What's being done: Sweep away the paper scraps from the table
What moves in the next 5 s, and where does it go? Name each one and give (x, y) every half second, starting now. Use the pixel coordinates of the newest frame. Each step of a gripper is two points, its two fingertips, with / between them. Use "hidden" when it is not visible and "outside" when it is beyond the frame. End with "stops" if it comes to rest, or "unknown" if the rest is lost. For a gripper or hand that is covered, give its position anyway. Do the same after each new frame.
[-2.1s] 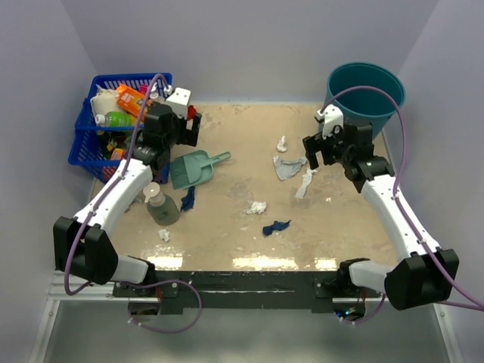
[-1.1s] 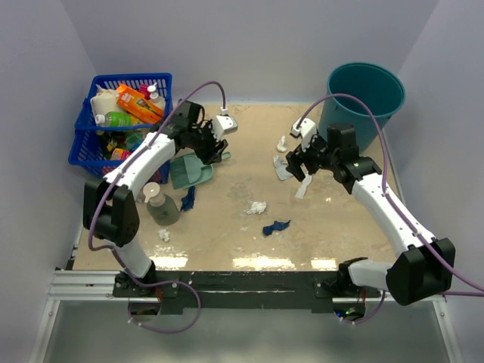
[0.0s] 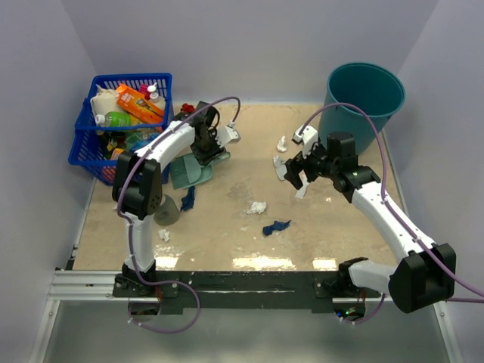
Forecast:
green hand brush: (195, 169) (195, 169) (195, 169) (195, 169) (195, 169) (195, 169) (195, 169) (195, 168) (197, 166) (208, 155) (227, 139)
robot's left gripper: (203, 157)/(207, 165) (202, 160)/(206, 168) (202, 160)/(205, 169) (203, 163)/(205, 170) (204, 166)/(204, 167) (203, 156)/(207, 165) (204, 160)/(206, 170) (205, 165)/(206, 170) (204, 160)/(206, 165) (220, 144)/(223, 149) (235, 120)/(239, 121)
robot's right gripper: (285, 176)/(302, 159) (285, 178)/(302, 161) (284, 178)/(302, 161) (284, 178)/(302, 161) (283, 179)/(301, 163) (281, 177)/(299, 162) (281, 176)/(298, 161) (280, 175)/(297, 161) (279, 174)/(297, 160) (281, 164)/(300, 148) (258, 144)/(275, 128)

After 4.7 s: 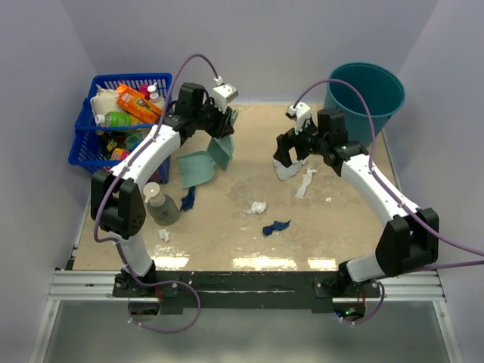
green hand brush: (222, 143) (231, 135) (240, 131) (255, 137) (263, 165) (259, 167) (254, 162) (252, 162) (251, 162) (248, 162) (215, 129)
robot's left gripper: (229, 128)/(233, 131) (233, 120)/(237, 120) (238, 119)/(241, 118) (225, 119)/(233, 120) (211, 128)/(215, 144) (231, 146)/(231, 157) (232, 144)/(232, 151) (234, 147)/(234, 152) (236, 150)/(236, 152) (237, 151)/(237, 152) (203, 122)/(204, 123)
robot's right gripper: (274, 156)/(292, 141) (243, 145)/(260, 128) (237, 144)/(244, 139) (259, 143)/(260, 141) (272, 174)/(272, 172) (266, 167)/(266, 165) (262, 164)/(262, 162) (260, 164)/(260, 162) (260, 164)/(261, 162) (257, 164)/(257, 162) (253, 148)/(263, 123)

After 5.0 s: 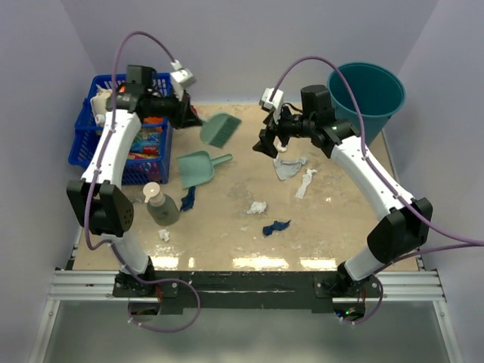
green hand brush: (215, 129) (169, 91) (139, 95) (140, 100) (144, 99) (155, 95) (197, 95) (224, 108) (232, 112) (234, 117) (235, 119)
green dustpan: (200, 168) (200, 168) (200, 168) (200, 168) (202, 168) (222, 163) (269, 153) (306, 206) (313, 216) (307, 214) (306, 213)
robot's left gripper: (203, 122)/(204, 123) (160, 87)/(162, 88) (124, 100)/(126, 101) (124, 105)/(126, 106) (129, 105)/(131, 106) (142, 99)/(144, 100) (182, 96)/(184, 97) (212, 106)/(214, 107) (218, 109)/(219, 110) (219, 112)/(220, 114) (220, 114)/(221, 115)
robot's right gripper: (253, 148)/(263, 123) (238, 151)/(238, 131) (227, 162)/(226, 140) (224, 170)/(223, 153) (225, 170)/(225, 165) (244, 170)/(246, 165) (289, 171)/(294, 166) (328, 219)/(333, 213) (340, 232)/(344, 226) (335, 235)/(345, 223) (329, 230)/(335, 220)

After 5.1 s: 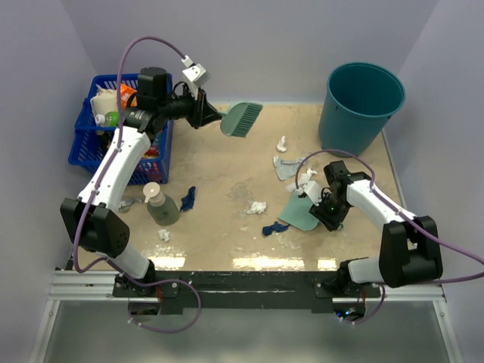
green hand brush: (235, 119) (251, 125) (265, 142) (278, 155) (273, 166) (274, 145) (276, 129) (259, 125) (235, 124) (231, 150) (256, 160)
green dustpan: (306, 213) (315, 217) (324, 210) (327, 206) (329, 200) (329, 198) (327, 196) (321, 200) (314, 206) (305, 201) (302, 198)
grey paper scrap: (288, 167) (288, 167) (288, 167) (286, 166) (281, 161) (265, 166) (261, 168) (261, 168) (260, 169) (260, 169) (278, 178)
long white paper strip: (302, 180) (302, 180) (302, 180) (298, 181) (289, 185) (274, 187) (269, 187) (269, 187) (269, 187) (269, 187) (274, 190)
small white paper scrap: (282, 144) (282, 144) (282, 144) hidden (282, 144) hidden (281, 147) (278, 153) (273, 161) (273, 162) (283, 165)
robot's left gripper: (220, 114)/(222, 116) (238, 121)/(239, 122) (256, 137)/(257, 138) (278, 148)/(279, 149) (273, 158)/(274, 158) (256, 151)/(257, 152) (267, 113)/(268, 113) (254, 136)/(256, 137) (224, 120)/(225, 121) (223, 145)/(224, 146) (245, 153)/(246, 154)
robot's right gripper: (329, 229)/(334, 221) (340, 232)/(343, 227) (348, 227)/(353, 222) (351, 224)/(357, 220) (350, 221)/(356, 217) (352, 215)/(356, 210) (350, 213)/(354, 208) (345, 213)/(349, 208) (339, 219)/(342, 214) (330, 214)/(333, 209) (325, 211)/(328, 206)

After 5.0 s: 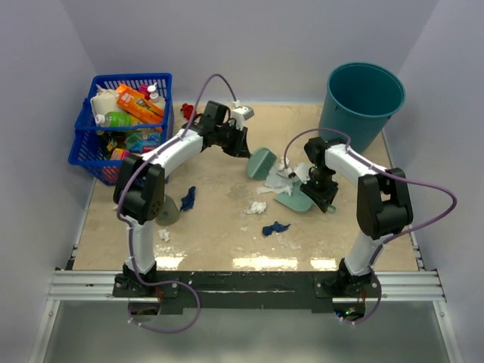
green hand brush: (258, 161) (254, 153) (269, 140) (283, 145) (255, 141) (251, 159) (265, 168) (271, 164) (265, 148) (257, 124) (235, 117)
green dustpan: (302, 197) (301, 201) (312, 204) (318, 206) (313, 206) (308, 207) (303, 204) (294, 197) (287, 189) (286, 180) (285, 153)
grey paper scrap: (279, 178) (294, 190) (306, 193) (312, 194) (307, 195) (301, 196) (297, 192) (290, 185) (284, 180) (283, 175) (284, 152)
long white paper strip: (275, 190) (291, 203) (302, 206) (308, 207) (304, 208) (299, 210) (293, 208) (285, 199) (278, 191) (276, 183) (273, 158)
small white paper scrap: (284, 165) (294, 164) (294, 164) (294, 167) (290, 186) (286, 190) (287, 185) (286, 175) (282, 168) (276, 165) (274, 147)
robot's left gripper: (249, 155)/(250, 156) (242, 146)/(243, 146) (253, 121)/(254, 122) (274, 139)/(275, 139) (250, 145)/(250, 145) (235, 153)/(236, 153) (260, 167)/(261, 167) (258, 157)/(258, 157) (257, 141)/(258, 141) (245, 122)/(246, 122) (224, 113)/(226, 113)
robot's right gripper: (324, 211)/(328, 206) (325, 214)/(329, 210) (335, 221)/(340, 217) (341, 223)/(345, 219) (337, 222)/(341, 218) (334, 220)/(337, 216) (329, 218)/(333, 214) (318, 212)/(321, 207) (311, 210)/(314, 206) (307, 204)/(311, 199) (304, 183)/(308, 178)

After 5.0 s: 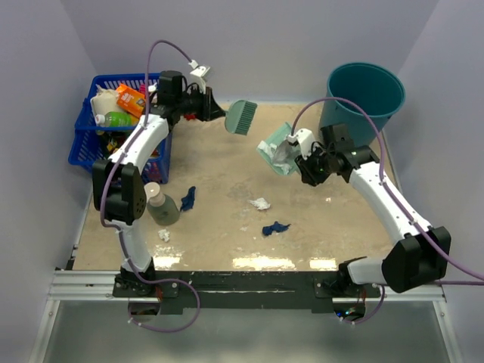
green hand brush: (234, 117) (230, 133) (236, 146) (244, 153) (249, 161) (256, 165) (258, 164) (259, 162) (258, 163) (256, 168) (255, 169)
green dustpan: (285, 153) (288, 137) (322, 79) (372, 51) (394, 47) (401, 84) (381, 89) (356, 88) (334, 119) (318, 196) (315, 210)
grey paper scrap: (284, 152) (287, 136) (318, 76) (358, 51) (370, 54) hidden hidden hidden hidden hidden hidden
long white paper strip: (273, 157) (276, 142) (306, 76) (350, 49) (367, 47) hidden hidden hidden hidden hidden hidden
small white paper scrap: (274, 147) (277, 130) (314, 65) (361, 37) hidden hidden hidden hidden hidden hidden hidden
robot's left gripper: (224, 113)/(225, 113) (219, 129)/(221, 130) (227, 142)/(228, 143) (233, 146)/(234, 147) (239, 155)/(240, 156) (246, 159)/(247, 160) (247, 160)/(248, 161) (248, 158)/(249, 160) (247, 159)/(248, 160) (246, 162)/(247, 163) (246, 163)/(247, 164)
robot's right gripper: (304, 180)/(308, 175) (306, 166)/(311, 162) (317, 110)/(324, 108) (362, 88)/(370, 87) (396, 87)/(405, 84) (414, 112)/(420, 105) (427, 104)/(433, 97) (389, 104)/(397, 99) (343, 169)/(348, 164) (343, 227)/(345, 222) (335, 232)/(342, 221)

